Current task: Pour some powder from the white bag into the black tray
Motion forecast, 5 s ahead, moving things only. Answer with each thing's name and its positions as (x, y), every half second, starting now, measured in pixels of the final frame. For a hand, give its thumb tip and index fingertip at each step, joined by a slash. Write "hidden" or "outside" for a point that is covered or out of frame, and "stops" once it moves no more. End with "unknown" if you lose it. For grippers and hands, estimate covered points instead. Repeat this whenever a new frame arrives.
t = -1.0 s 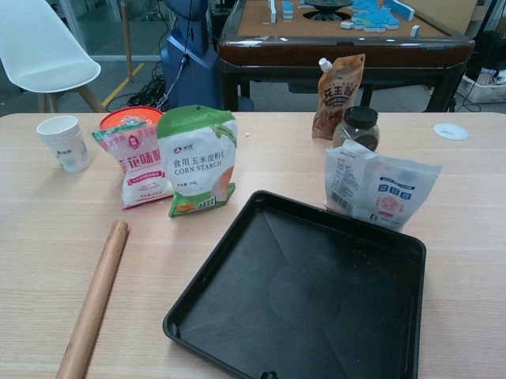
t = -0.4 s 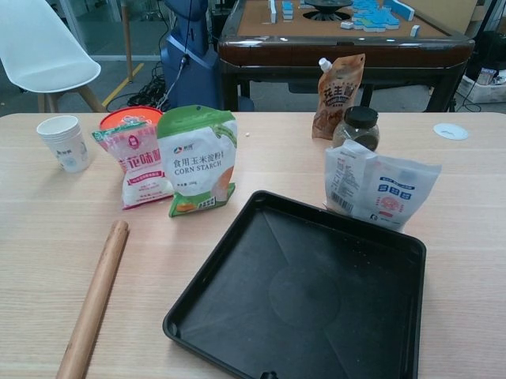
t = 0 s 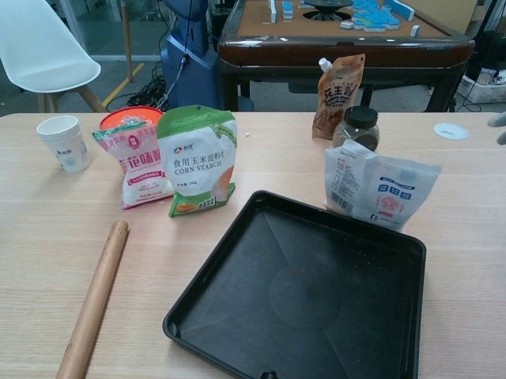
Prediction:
white powder bag: (378, 188) (378, 188) (378, 188) (378, 188) (377, 183) (381, 161) (394, 130) (400, 148) (424, 175) (413, 170) (384, 161)
five-fingered robot hand: (504, 199)/(488, 123) (458, 208)/(428, 138) (417, 217)/(396, 154) (385, 223)/(381, 171) (373, 213)/(375, 179) (376, 188)/(379, 162) (393, 157)/(396, 130) (419, 171)/(411, 140) (445, 183)/(408, 158) (435, 167)/(399, 155) (403, 152)/(367, 148)

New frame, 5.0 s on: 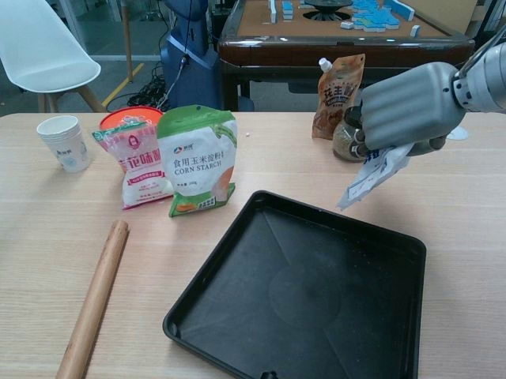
white powder bag: (384, 161) (381, 171) (384, 173) (383, 167) (383, 178) (383, 174) (377, 178) (382, 153) (394, 130) (374, 150) (360, 166)
five-fingered robot hand: (403, 152)/(367, 148) (400, 160)/(365, 156) (404, 162)/(368, 158) (401, 154)/(366, 154) (400, 162)/(369, 166) (400, 162)/(367, 161) (400, 177)/(369, 161) (395, 172)/(383, 143) (389, 157)/(392, 132) (367, 173)/(374, 148) (359, 187)/(365, 157)

